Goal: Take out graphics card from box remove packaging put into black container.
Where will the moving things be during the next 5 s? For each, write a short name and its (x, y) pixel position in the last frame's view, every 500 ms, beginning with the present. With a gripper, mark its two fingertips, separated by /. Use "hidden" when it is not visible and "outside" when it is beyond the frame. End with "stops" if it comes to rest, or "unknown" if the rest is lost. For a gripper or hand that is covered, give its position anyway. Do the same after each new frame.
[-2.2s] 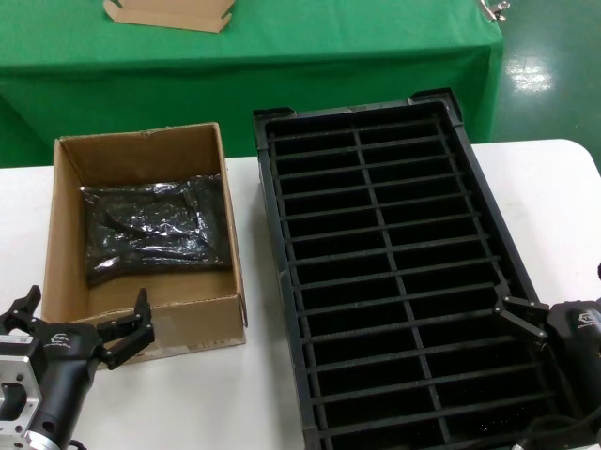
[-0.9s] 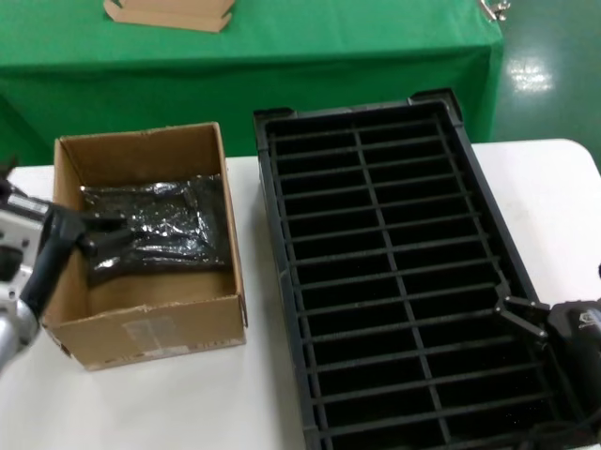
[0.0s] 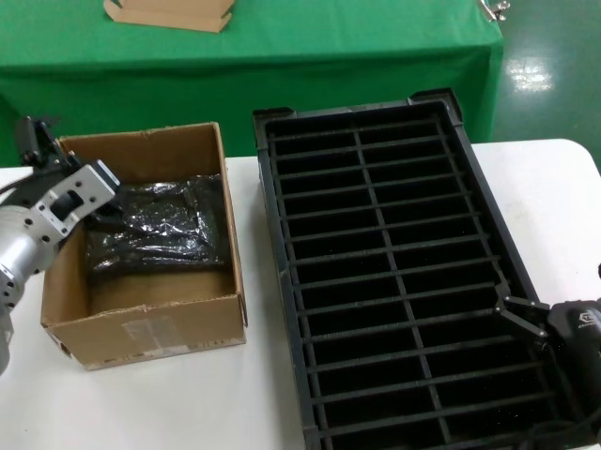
open cardboard box: (145, 246) (145, 246) (145, 246) (136, 248) (145, 250) (159, 253) (153, 256) stops
graphics card with silver bracket: (158, 226) (158, 226) (158, 226) (150, 233) (158, 237) (171, 243) (168, 243) (166, 244) (166, 244) (167, 242) (168, 238)
translucent anti-static bag: (156, 226) (156, 226) (156, 226) (147, 233) (155, 237) (167, 243) (165, 243) (164, 244) (164, 244) (165, 242) (167, 238)
robot's left gripper: (60, 125)/(124, 197) (85, 163)/(137, 234) (85, 181)/(126, 253) (75, 199)/(109, 270) (141, 204)/(171, 276) (154, 262)/(174, 336) (133, 247)/(156, 322) (121, 229)/(153, 302) (130, 230)/(160, 302) (135, 220)/(164, 292) (136, 211)/(165, 280)

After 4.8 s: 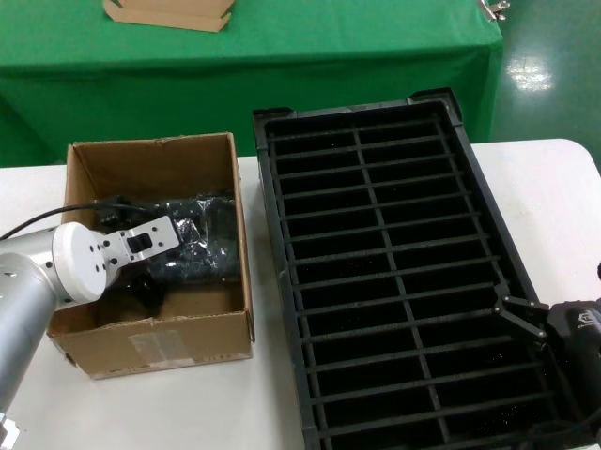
graphics card with silver bracket: (168, 239) (169, 235) (167, 231) (165, 226) (163, 221) (159, 208) (151, 182) (130, 129) (135, 140) (139, 167) (132, 194)
translucent anti-static bag: (166, 239) (167, 235) (165, 231) (163, 226) (161, 221) (157, 206) (148, 177) (125, 121) (133, 134) (134, 167) (120, 195)
robot's left gripper: (136, 213)/(165, 284) (136, 210)/(164, 272) (133, 218)/(154, 257) (128, 217)/(139, 234) (134, 206)/(138, 211) (124, 191)/(127, 195) (96, 159)/(100, 163) (63, 113)/(69, 117) (72, 122)/(77, 126) (73, 154)/(79, 158) (63, 177)/(69, 181)
robot's right gripper: (499, 277)/(599, 267) (499, 277)/(599, 267) (499, 277)/(599, 267) (499, 277)/(599, 267) (499, 277)/(599, 267) (499, 277)/(599, 267) (499, 277)/(599, 267) (499, 277)/(599, 267) (490, 263)/(592, 248) (344, 180)/(434, 137) (178, 173)/(258, 107)

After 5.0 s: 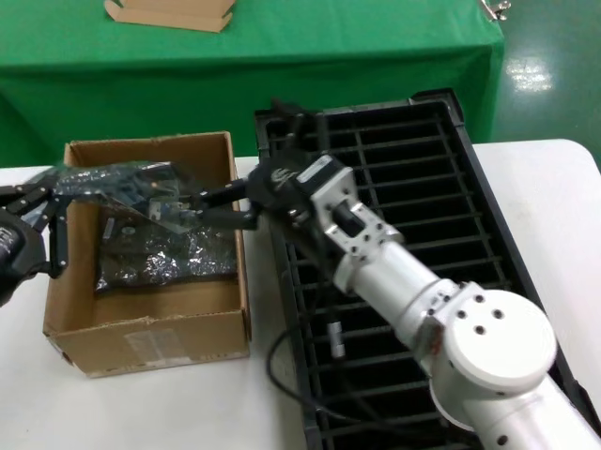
graphics card with silver bracket: (134, 194) (107, 187) (92, 174) (92, 164) (117, 168) (130, 178) (131, 173) (136, 176) (141, 178) (132, 171) (129, 160)
translucent anti-static bag: (122, 195) (94, 188) (81, 174) (79, 163) (105, 167) (112, 172) (117, 172) (124, 177) (129, 181) (117, 171) (114, 157)
robot's left gripper: (64, 177)/(70, 181) (34, 170)/(41, 174) (17, 159)/(24, 163) (17, 150)/(24, 154) (58, 150)/(64, 154) (73, 146)/(78, 150) (69, 139)/(75, 143) (82, 142)/(87, 147) (82, 146)/(88, 150) (73, 141)/(79, 146) (62, 130)/(68, 134)
robot's right gripper: (183, 172)/(265, 106) (156, 171)/(225, 108) (154, 179)/(192, 144) (147, 182)/(160, 169) (148, 190)/(153, 185) (150, 207)/(155, 203) (146, 213)/(159, 199) (141, 214)/(169, 182) (145, 206)/(171, 177) (145, 192)/(155, 179) (149, 184)/(158, 173)

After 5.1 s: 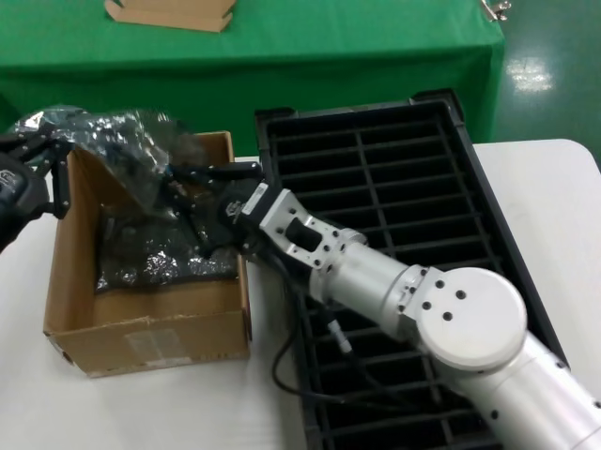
graphics card with silver bracket: (129, 157) (185, 158) (273, 168) (336, 197) (350, 218) (364, 240) (375, 252) (376, 256) (373, 262) (374, 264) (375, 267)
translucent anti-static bag: (113, 153) (124, 147) (137, 150) (129, 142) (79, 164) (30, 186) (0, 215) (0, 243) stops
robot's left gripper: (63, 126)/(69, 130) (68, 141)/(74, 144) (88, 148)/(94, 151) (51, 156)/(57, 158) outside outside outside outside outside outside outside
robot's right gripper: (159, 184)/(167, 173) (234, 175)/(240, 162) (305, 169)/(307, 155) (380, 189)/(379, 175) (375, 199)/(372, 187) (385, 235)/(382, 223) (389, 243)/(386, 232) (389, 243)/(386, 232) (389, 257)/(386, 245) (387, 260)/(383, 248) (394, 258)/(390, 247)

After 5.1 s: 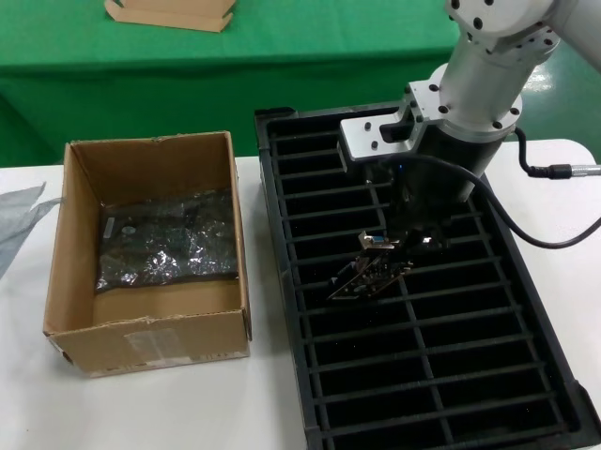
graphics card with silver bracket: (376, 267) (380, 269) (371, 274) (357, 285) (349, 296) stops
translucent anti-static bag: (0, 246) (0, 251) (0, 260) (0, 263) (0, 259) (0, 238) (0, 217) (0, 251) (0, 280) stops
robot's left gripper: outside outside outside outside outside outside outside outside outside outside/(83, 39) outside/(104, 95)
robot's right gripper: (395, 257)/(391, 246) (396, 258)/(392, 247) (385, 261)/(381, 251) (367, 268)/(360, 253) (375, 278)/(358, 242) (379, 276)/(353, 210) (349, 224)/(335, 129) (355, 237)/(359, 135) (320, 188)/(343, 86) (263, 133)/(313, 36) (284, 149)/(347, 66)

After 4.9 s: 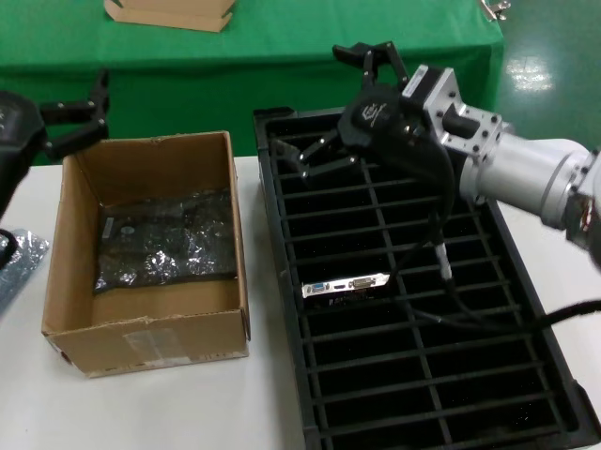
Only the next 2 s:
robot's left gripper: outside/(99, 79) outside/(116, 136) (19, 167)/(129, 187) (33, 224)/(138, 235) (42, 276)/(145, 280)
robot's right gripper: (276, 144)/(336, 57) (311, 164)/(384, 95) (358, 190)/(441, 140) (416, 225)/(506, 193) (479, 267)/(578, 252)

